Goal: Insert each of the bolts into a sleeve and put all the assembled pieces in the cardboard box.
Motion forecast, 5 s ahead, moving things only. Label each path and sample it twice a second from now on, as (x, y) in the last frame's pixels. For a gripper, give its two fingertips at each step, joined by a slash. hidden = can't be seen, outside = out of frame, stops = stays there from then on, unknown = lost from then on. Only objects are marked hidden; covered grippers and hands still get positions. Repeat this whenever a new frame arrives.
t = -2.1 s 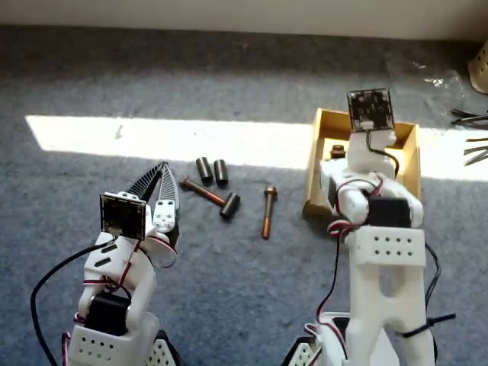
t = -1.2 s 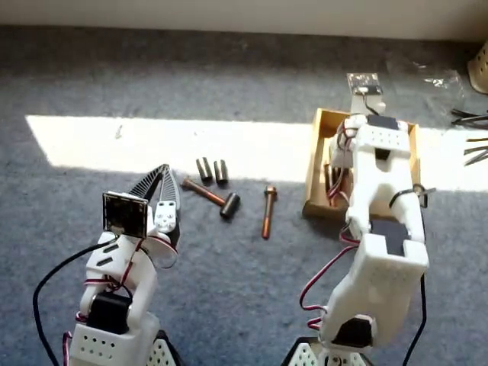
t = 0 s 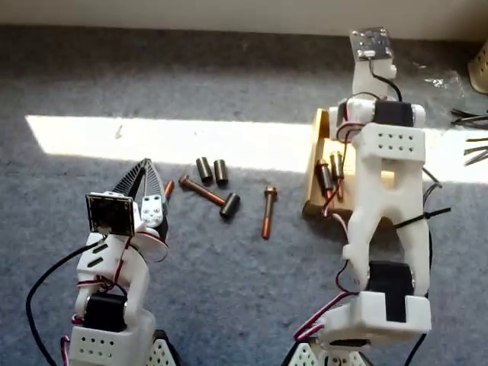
left gripper: (146, 159)/(149, 159) (137, 158)/(140, 158) (126, 160)/(130, 160) (115, 169)/(118, 169) (80, 184)/(84, 185) (75, 184)/(79, 184) (75, 181)/(79, 181) (64, 187)/(68, 187) stops
right gripper: (341, 126)/(359, 125) (302, 135)/(318, 131) (265, 163)/(278, 158) (240, 191)/(251, 187) (230, 191)/(242, 186) (224, 184)/(237, 181) (220, 178)/(233, 175) (210, 172)/(224, 169) stops

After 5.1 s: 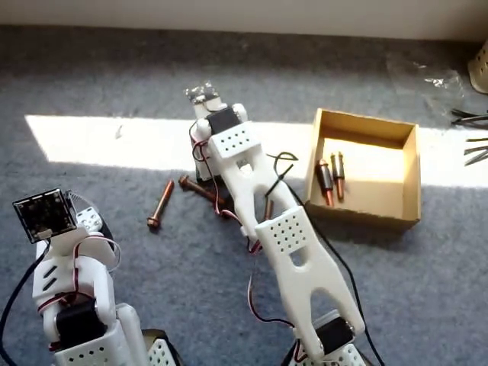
black metal sleeve: hidden hidden (217, 156) hidden (213, 66) (223, 114) (239, 159) (254, 174) (269, 183) (284, 191) (305, 190)
left gripper: (65, 191)/(69, 191) (66, 191)/(70, 191) (66, 191)/(70, 191) (68, 191)/(72, 191) (72, 190)/(76, 190) (83, 187)/(87, 187) (97, 182)/(101, 182) (115, 180)/(119, 180) (135, 177)/(139, 178) (154, 175)/(158, 176) (191, 182)/(196, 183)
right gripper: (210, 172)/(227, 169) (212, 172)/(227, 169) (212, 160)/(225, 158) (206, 118)/(221, 115) (204, 78)/(221, 73) (215, 121)/(232, 114) (228, 168)/(248, 158) (243, 182)/(263, 173) (259, 190)/(277, 182) (274, 197)/(292, 191) (296, 196)/(314, 192)

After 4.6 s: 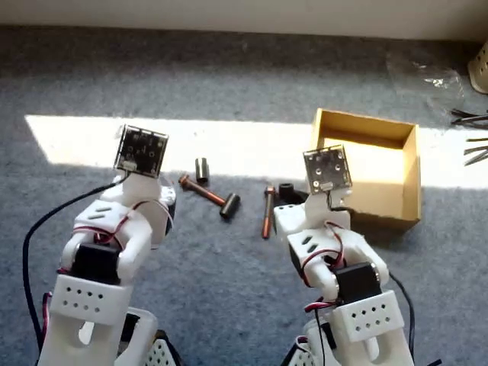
black metal sleeve: (287, 193) (310, 189) (333, 186) (338, 185) (338, 185) (339, 185) (339, 185) (339, 185) (339, 185) (337, 186) (311, 193)
left gripper: (158, 175)/(162, 175) (199, 183)/(204, 185) (240, 192)/(246, 194) (255, 199)/(269, 204) (256, 201)/(276, 208) (259, 202)/(277, 210) (263, 203)/(277, 211) (265, 200)/(274, 206) (260, 191)/(268, 196) (247, 172)/(255, 177) (221, 152)/(231, 156)
right gripper: (278, 199)/(295, 193) (300, 195)/(318, 191) (323, 191)/(342, 189) (328, 190)/(346, 189) (328, 190)/(347, 189) (329, 190)/(347, 189) (329, 190)/(347, 189) (329, 190)/(347, 189) (329, 190)/(347, 189) (327, 190)/(345, 190) (301, 197)/(320, 194)

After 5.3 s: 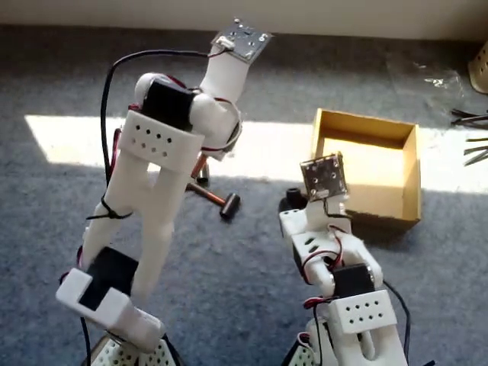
black metal sleeve: (294, 197) (271, 200) (248, 202) (234, 198) (231, 191) (234, 187) (230, 197) stops
copper-colored bolt: (206, 153) (201, 151) (194, 150) (185, 141) (184, 132) (194, 131) (225, 146) (219, 154) (217, 159) (221, 159) (221, 164)
left gripper: (205, 140)/(216, 145) (198, 142)/(210, 147) (189, 143)/(202, 149) (178, 136)/(193, 139) (176, 126)/(194, 125) (186, 125)/(205, 125) (217, 137)/(236, 140) (211, 146)/(230, 148) (209, 151)/(229, 153) (213, 151)/(233, 153) (213, 156)/(231, 158)
right gripper: (284, 201)/(303, 197) (261, 203)/(279, 197) (238, 205)/(255, 197) (224, 200)/(241, 192) (220, 193)/(239, 185) (223, 188)/(243, 180) (220, 198)/(237, 191) stops

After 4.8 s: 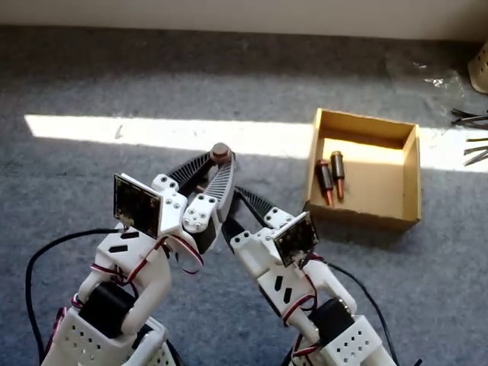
black metal sleeve: (231, 196) (230, 197) hidden hidden hidden (262, 196) (308, 167) (346, 142) hidden (360, 156) (358, 158)
copper-colored bolt: (221, 160) (220, 169) (226, 181) (225, 181) (230, 196) (261, 193) (308, 166) (346, 144) hidden (359, 164) (358, 166)
left gripper: (213, 153)/(233, 154) (211, 162)/(230, 164) (217, 175)/(235, 175) (215, 172)/(236, 174) (216, 161)/(253, 173) (184, 147)/(219, 152) (184, 158)/(197, 160) (182, 163)/(187, 164) stops
right gripper: (221, 196)/(237, 188) (219, 198)/(236, 190) (222, 200)/(239, 193) (222, 200)/(239, 193) (221, 201)/(239, 193) (252, 194)/(271, 187) (298, 168)/(318, 164) (337, 145)/(355, 143) (353, 143)/(368, 144) (353, 153)/(367, 153) (351, 158)/(365, 157)

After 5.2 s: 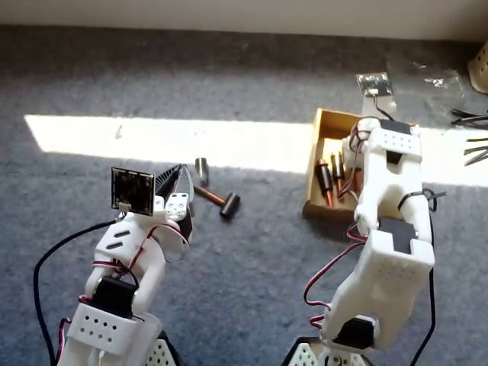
left gripper: (181, 164)/(185, 165) (181, 164)/(185, 165) (172, 162)/(176, 162) (130, 158)/(134, 159) (111, 158)/(115, 159) (96, 160)/(100, 160) (91, 161)/(95, 161) (86, 162)/(90, 162) stops
right gripper: (350, 159)/(364, 159) (348, 159)/(366, 157) (348, 136)/(367, 135) (311, 140)/(327, 137) (268, 175)/(282, 172) (229, 200)/(245, 199) (221, 193)/(237, 194) (213, 185)/(230, 189) (217, 186)/(233, 191) (223, 184)/(239, 191) (221, 196)/(237, 204)

